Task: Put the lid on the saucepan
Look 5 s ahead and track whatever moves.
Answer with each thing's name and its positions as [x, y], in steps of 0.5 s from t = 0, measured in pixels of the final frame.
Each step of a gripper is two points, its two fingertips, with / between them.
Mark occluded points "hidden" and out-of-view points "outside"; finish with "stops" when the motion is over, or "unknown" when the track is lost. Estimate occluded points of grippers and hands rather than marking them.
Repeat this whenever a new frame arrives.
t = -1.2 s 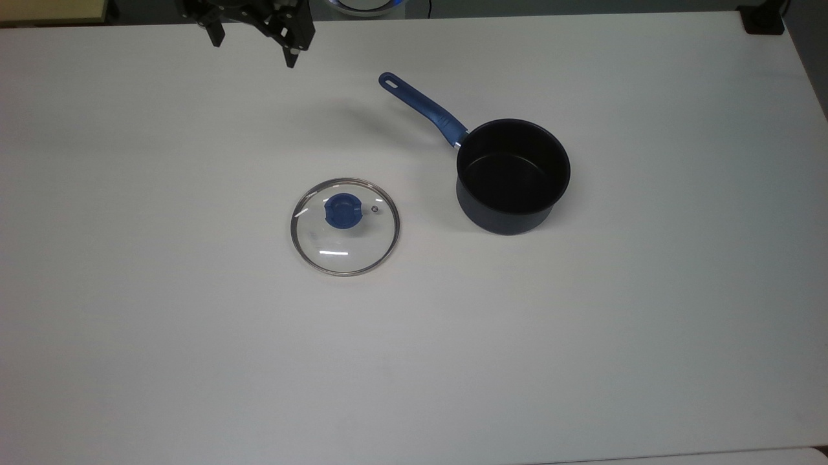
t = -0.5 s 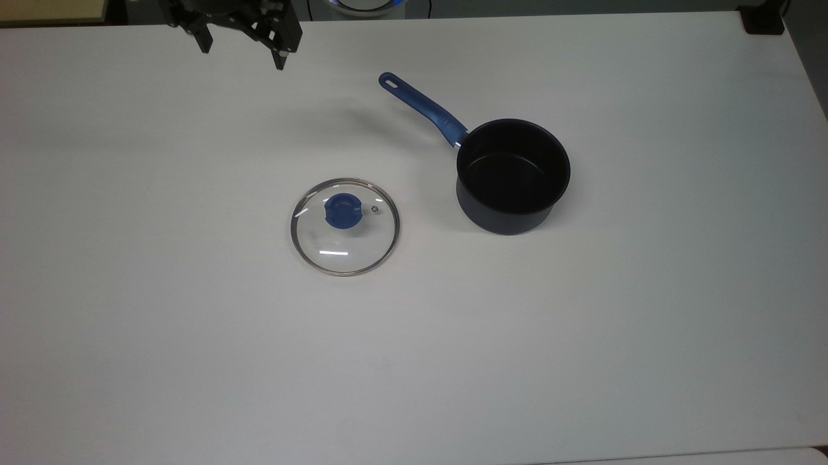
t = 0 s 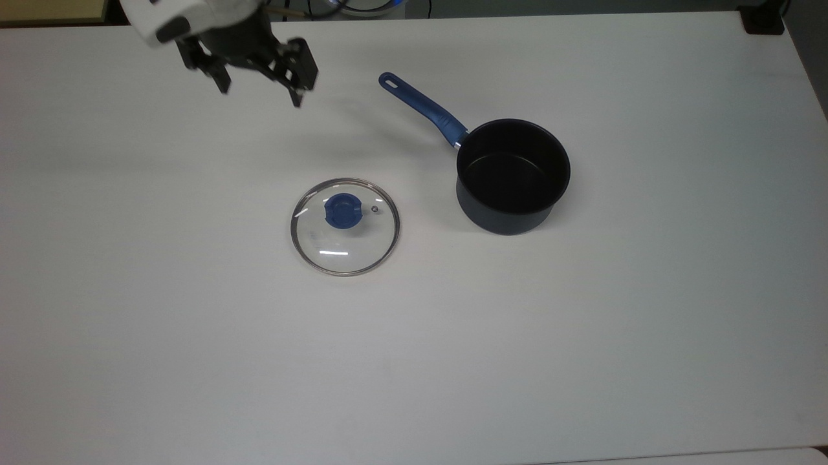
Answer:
glass lid with blue knob: [345, 225] [345, 225] [345, 225] [345, 225] [346, 225] [348, 224] [348, 218] [337, 197] [337, 178] [400, 174] [470, 166]
gripper: [230, 88]/[295, 100] [276, 142]/[339, 150] [308, 180]/[369, 185] [316, 200]/[374, 200] [325, 216]/[374, 212] [330, 218]/[366, 211] [330, 217]/[365, 210] [319, 188]/[357, 181] [304, 164]/[345, 159] [380, 162]/[420, 156] [467, 152]/[505, 144]

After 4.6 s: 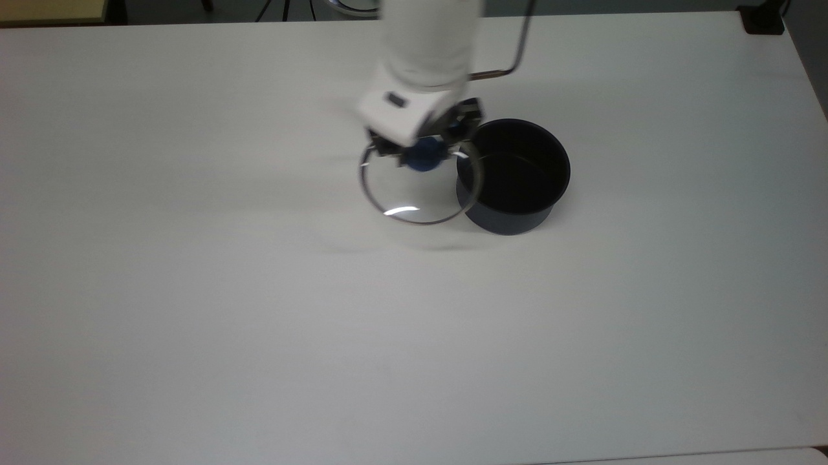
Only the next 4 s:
glass lid with blue knob: [422, 172] [484, 164] [518, 165] stops
gripper: [404, 160]/[445, 154] [480, 151]/[518, 142] [508, 159]/[545, 149] [510, 161]/[546, 151] [511, 159]/[546, 149] [504, 161]/[545, 149] [480, 150]/[542, 142] [354, 90]/[423, 93] [268, 69]/[337, 76]

